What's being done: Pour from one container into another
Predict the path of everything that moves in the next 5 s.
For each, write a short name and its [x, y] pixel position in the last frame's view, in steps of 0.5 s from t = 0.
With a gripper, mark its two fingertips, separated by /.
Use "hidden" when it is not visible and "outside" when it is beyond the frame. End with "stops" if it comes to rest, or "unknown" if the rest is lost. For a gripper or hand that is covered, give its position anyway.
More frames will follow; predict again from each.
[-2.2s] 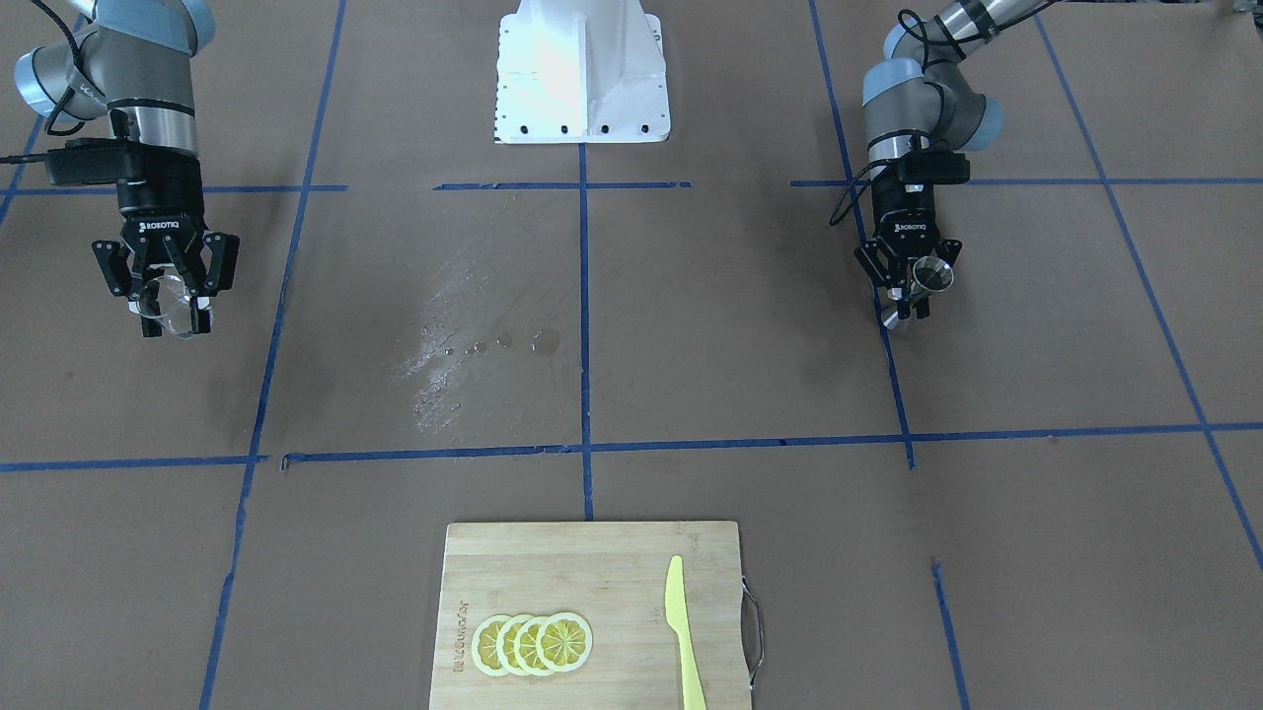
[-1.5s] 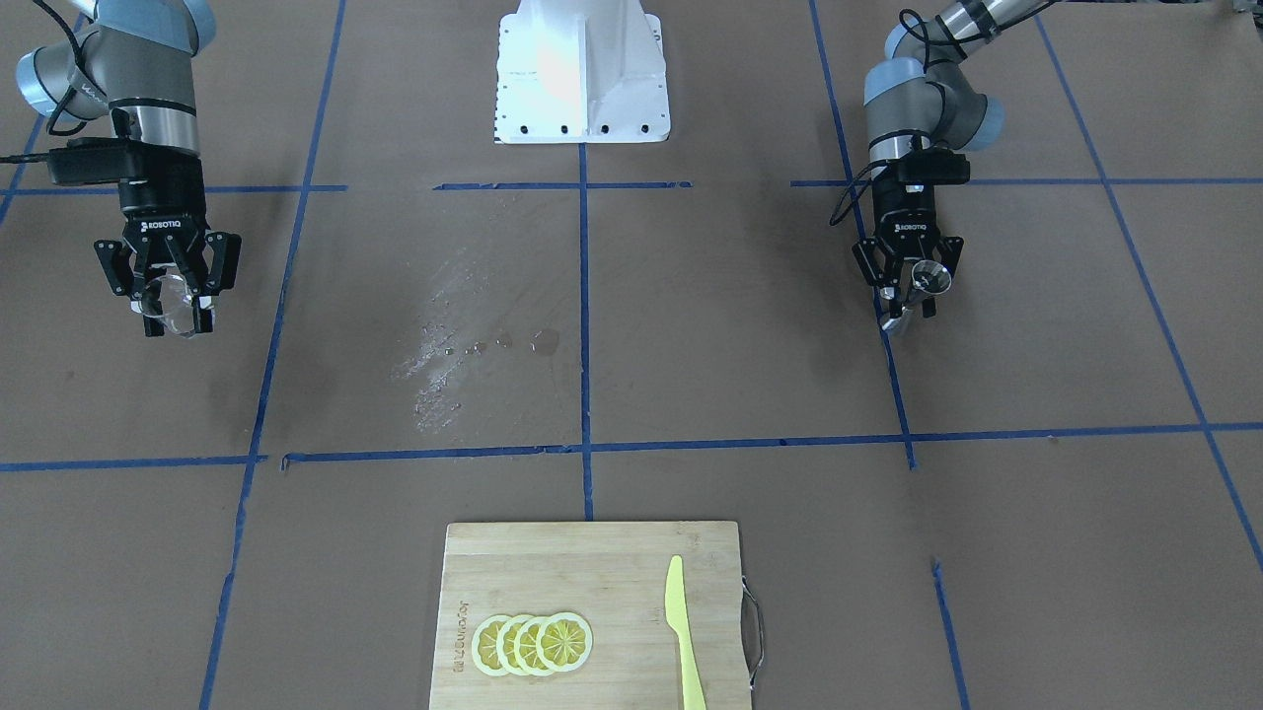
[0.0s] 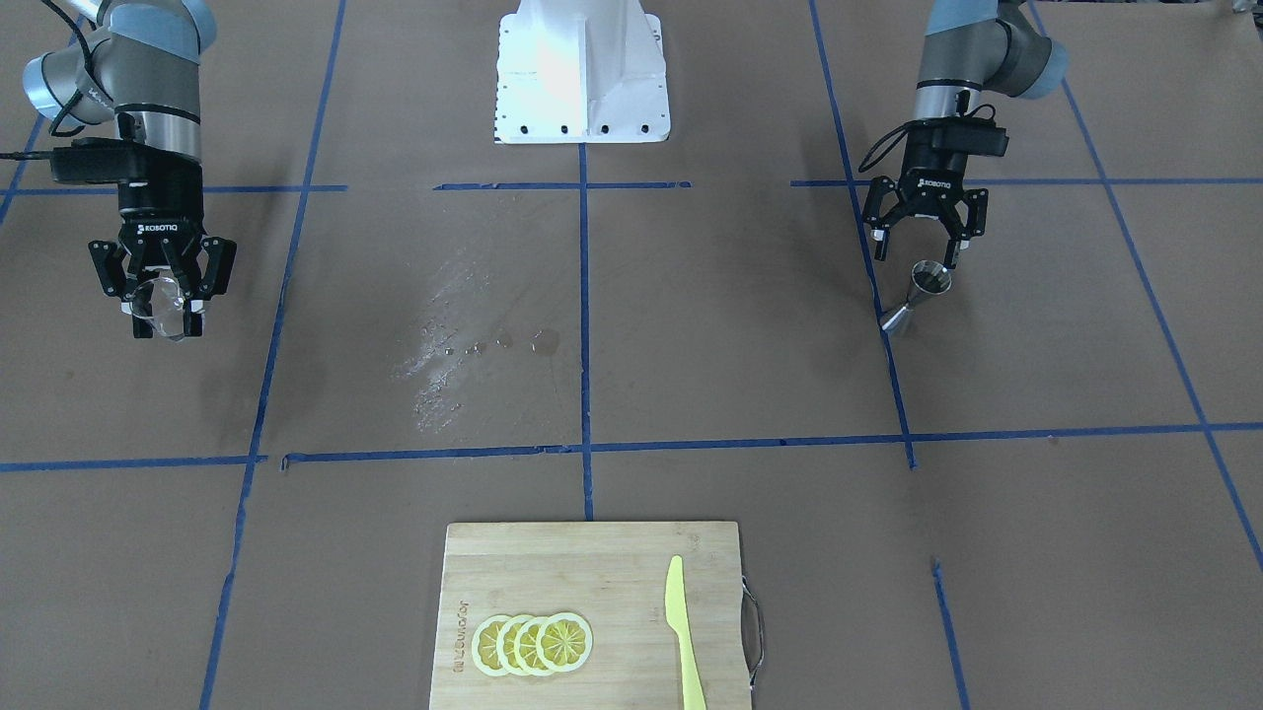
small clear glass cup: [166, 306] [167, 309] [194, 309] [238, 308] [245, 308] stops
robot's left gripper: [946, 271]/[882, 263] [919, 240]/[857, 225] [898, 182]/[834, 161] [922, 161]/[853, 136] stops
robot's right gripper: [189, 342]/[144, 343] [187, 344]/[144, 344] [203, 344]/[162, 344] [260, 338]/[221, 339] [278, 336]/[240, 338] [273, 337]/[234, 339] [272, 338]/[226, 339] [284, 331]/[215, 333] [291, 320]/[219, 324] [272, 306]/[199, 311] [281, 262]/[209, 269]

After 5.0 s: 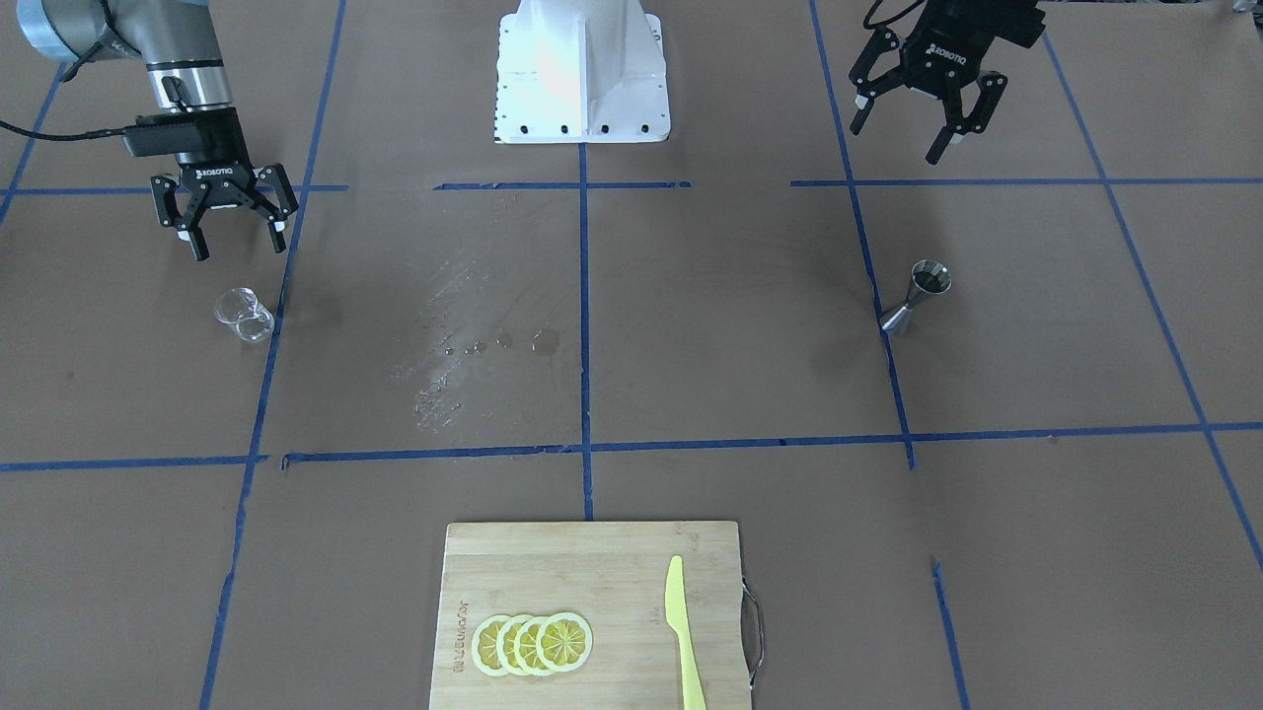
robot's left gripper: [927, 163]/[856, 135] [923, 164]/[853, 136] [952, 174]/[878, 149] [1028, 190]/[945, 167] [1172, 236]/[1075, 208] outside/[1247, 261] outside outside outside outside outside
robot's right gripper: [281, 259]/[209, 266] [273, 210]/[200, 214] [211, 165]/[130, 167] [105, 153]/[13, 164] outside outside outside outside outside outside outside

